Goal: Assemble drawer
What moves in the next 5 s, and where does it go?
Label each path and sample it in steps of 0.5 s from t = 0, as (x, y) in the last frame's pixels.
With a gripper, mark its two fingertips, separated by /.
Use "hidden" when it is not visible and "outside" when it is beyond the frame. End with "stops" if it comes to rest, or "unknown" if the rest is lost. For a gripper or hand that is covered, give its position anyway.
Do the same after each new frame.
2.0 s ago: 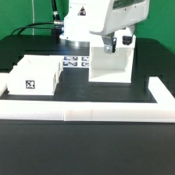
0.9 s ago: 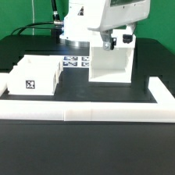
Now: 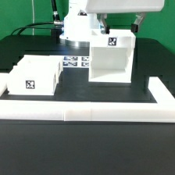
white drawer housing: (112, 56) (112, 56) (112, 56) (112, 56) (112, 56) (112, 56) (113, 56) (113, 56) (113, 61) (115, 69) (114, 72)
gripper: (108, 33)/(133, 32) (111, 29)/(138, 30) (114, 32)/(140, 32) (115, 37)/(140, 37) (120, 38)/(144, 37) (124, 39)/(141, 38) (132, 39)/(133, 39) (132, 39)/(133, 39) (132, 42)/(133, 42) (135, 49)/(137, 49) (134, 51)/(136, 50)

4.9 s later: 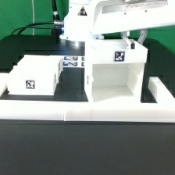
white drawer housing: (115, 72) (114, 71) (115, 71) (121, 70) (127, 69) (132, 68) (135, 69) (138, 73) (140, 76) (142, 76) (143, 77)
gripper: (134, 51)/(136, 50) (139, 51)/(140, 50) (144, 50)/(146, 50) (147, 49)/(149, 49) (149, 48)/(150, 48) (150, 57)/(151, 57) (152, 56)/(153, 56) (158, 62)/(159, 62) (161, 65)/(162, 66) (163, 67)/(164, 68) (160, 64)/(169, 68)

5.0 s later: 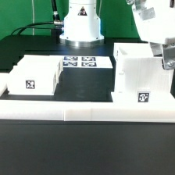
gripper: (160, 64)/(169, 68) (151, 53)/(167, 54) (148, 44)/(169, 46) (126, 43)/(159, 43) (108, 38)/(142, 35) (82, 38)/(114, 35) (71, 43)/(102, 41) (54, 61)/(83, 60) (49, 60)/(79, 58) (38, 68)/(66, 67) (38, 70)/(66, 69)

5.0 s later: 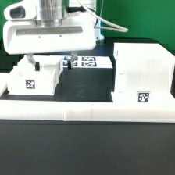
white drawer with knob: (33, 80) (33, 80) (33, 80) (33, 81) (33, 81) (40, 80) (47, 80) (58, 83) (67, 85) (77, 87) (83, 89)
gripper: (38, 70)/(66, 69) (39, 76)/(66, 75) (40, 83)/(67, 82) (49, 83)/(58, 82) (52, 83)/(54, 83) (61, 77)/(63, 77) (61, 78)/(63, 77) (65, 79)/(66, 78) (68, 80)/(68, 79) (69, 82)/(69, 82) (76, 87)/(76, 86)

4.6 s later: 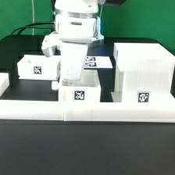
white drawer with knob: (78, 88) (84, 89) (89, 90) (96, 91) (101, 92) (104, 93) stops
gripper: (71, 84)/(71, 84) (76, 87)/(76, 86) (80, 88)/(80, 88) (85, 88)/(85, 88) (92, 90)/(92, 89) (94, 90)/(94, 89) (93, 90)/(93, 90) (94, 91)/(93, 82) (77, 77)/(76, 64) (72, 78)/(72, 65) (71, 79)/(71, 65)

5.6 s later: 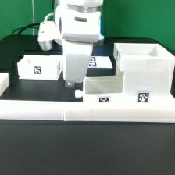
white drawer with knob: (103, 93) (103, 93) (103, 93) (110, 93) (117, 93) (131, 93) (134, 93) stops
gripper: (68, 84)/(67, 68) (63, 86)/(61, 68) (63, 89)/(61, 71) (86, 91)/(85, 72) (94, 91)/(93, 72) (107, 91)/(105, 70) (108, 93)/(104, 73) (105, 94)/(101, 74) (72, 77)/(71, 61) (60, 56)/(63, 46) (59, 58)/(66, 48)

